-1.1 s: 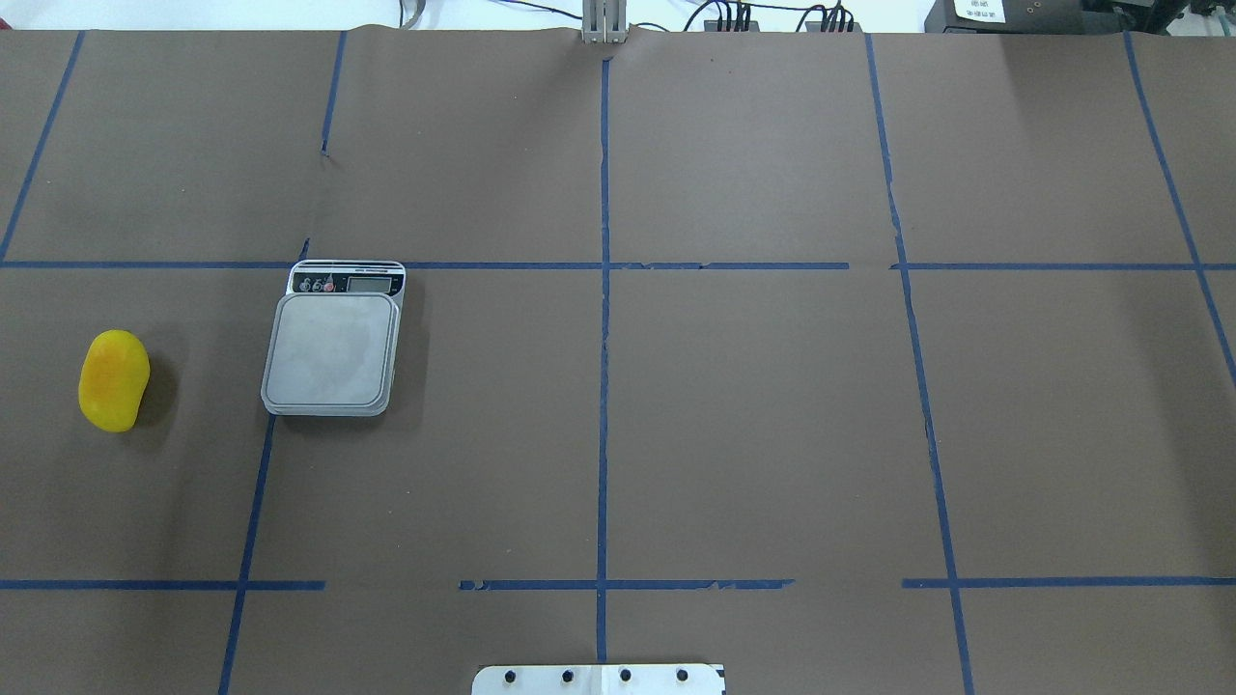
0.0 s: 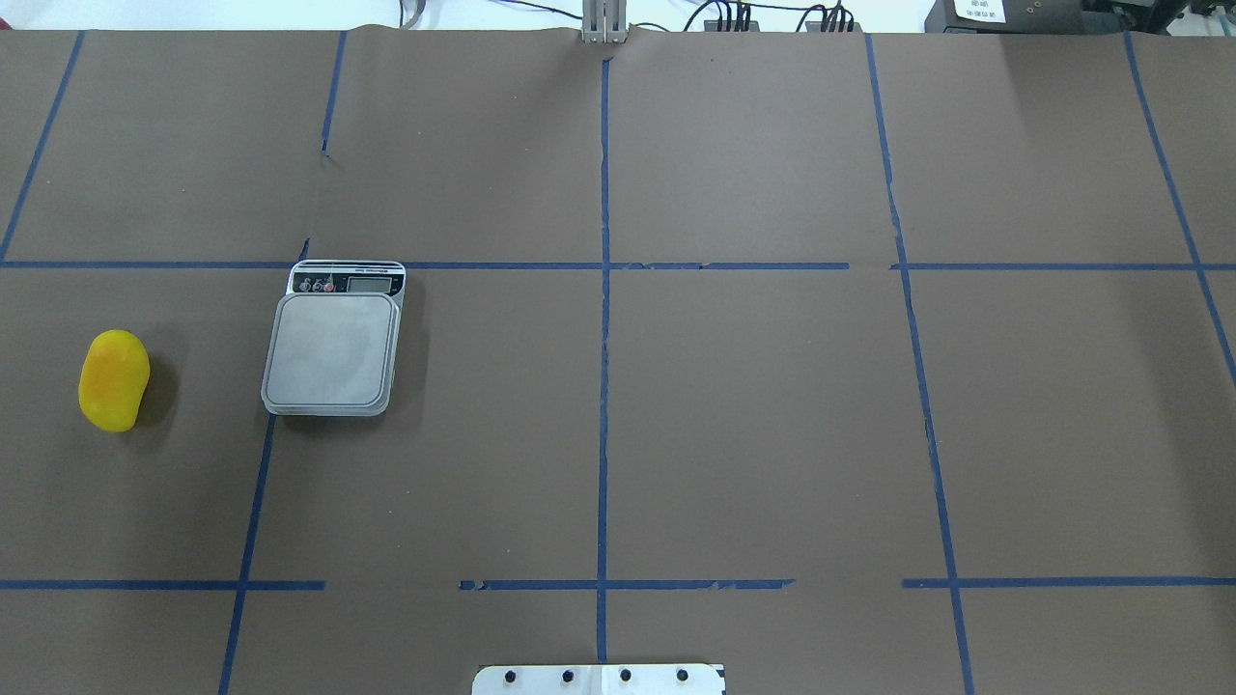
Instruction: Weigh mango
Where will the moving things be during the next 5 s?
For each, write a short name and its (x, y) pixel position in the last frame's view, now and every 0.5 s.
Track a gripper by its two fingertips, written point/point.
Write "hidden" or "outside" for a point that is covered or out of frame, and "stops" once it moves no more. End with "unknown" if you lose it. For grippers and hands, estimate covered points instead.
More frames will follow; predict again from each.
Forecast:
yellow mango: (114, 380) (114, 380) (114, 380) (114, 380) (114, 380) (113, 380) (106, 335) (175, 288) (290, 319) (336, 344) (343, 349)
black robot gripper: outside outside (112, 323)/(33, 330) (138, 354)/(59, 358) (150, 375)/(74, 378) (146, 378)/(80, 376) (145, 333)/(70, 328) (214, 281)/(139, 279) (325, 311)/(258, 314) (368, 339)/(305, 341) (373, 336)/(306, 339)

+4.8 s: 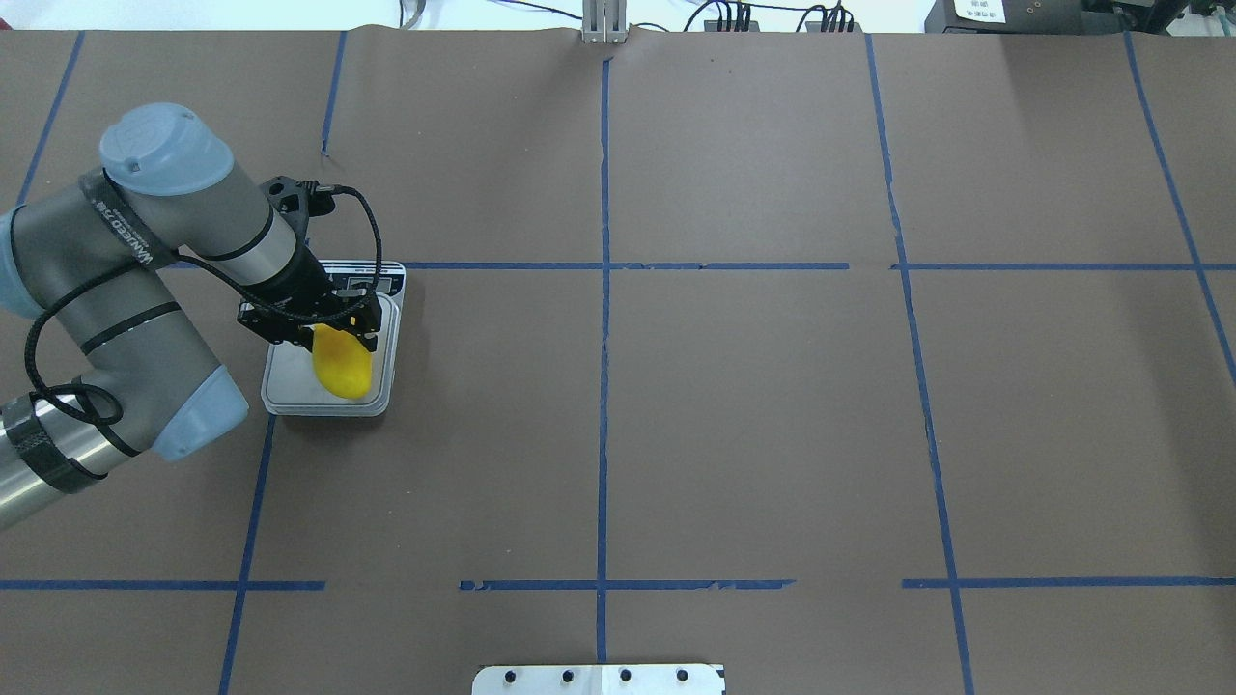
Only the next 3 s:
black robot gripper: (373, 346)/(311, 346) (373, 318)/(295, 326) (235, 228)/(144, 229) outside outside outside outside

